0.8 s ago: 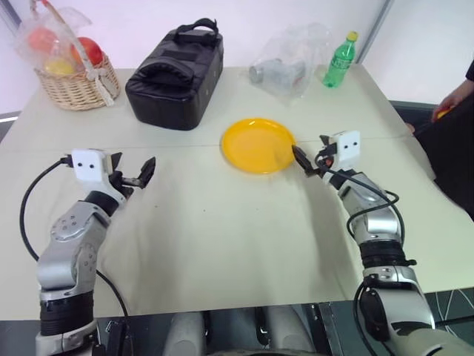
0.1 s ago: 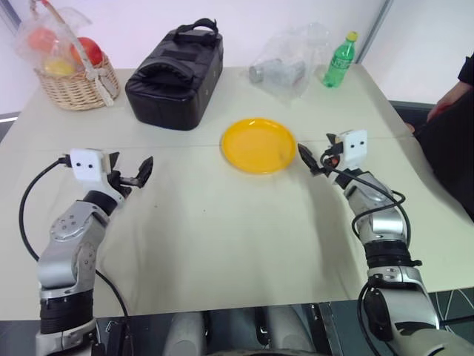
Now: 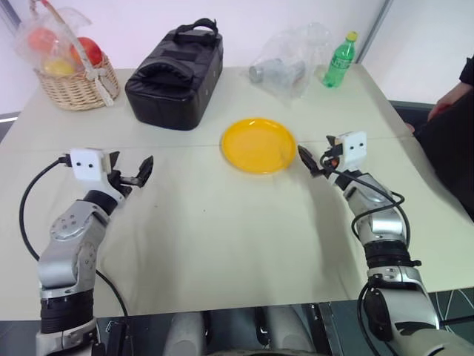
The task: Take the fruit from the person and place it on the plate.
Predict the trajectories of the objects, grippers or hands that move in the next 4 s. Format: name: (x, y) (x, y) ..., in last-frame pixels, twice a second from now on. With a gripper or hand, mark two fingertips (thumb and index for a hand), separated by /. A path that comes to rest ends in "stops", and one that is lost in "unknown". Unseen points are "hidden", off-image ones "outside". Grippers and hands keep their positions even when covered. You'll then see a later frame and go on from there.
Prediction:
yellow-red fruit: hidden (450, 116) (362, 99) (292, 85) (291, 87) (293, 86) (284, 94) (275, 103) (262, 122)
left gripper: (119, 151)/(153, 155) (119, 151)/(153, 155) (119, 150)/(153, 155) (121, 145)/(154, 152) (133, 128)/(161, 149) (167, 145)/(186, 170) (166, 145)/(187, 169) (165, 145)/(187, 168) (162, 151)/(184, 173)
right gripper: (298, 145)/(327, 136) (298, 146)/(327, 137) (298, 147)/(327, 138) (298, 147)/(327, 138) (298, 148)/(327, 139) (277, 111)/(308, 97) (266, 110)/(297, 97) (254, 109)/(286, 97) (241, 125)/(272, 113)
human hand: (429, 120)/(432, 123) (433, 121)/(438, 122) (358, 93)/(343, 102) (297, 72)/(268, 85) (295, 73)/(267, 87) (295, 70)/(267, 80) (307, 76)/(288, 81) (318, 82)/(308, 81) (367, 102)/(361, 103)

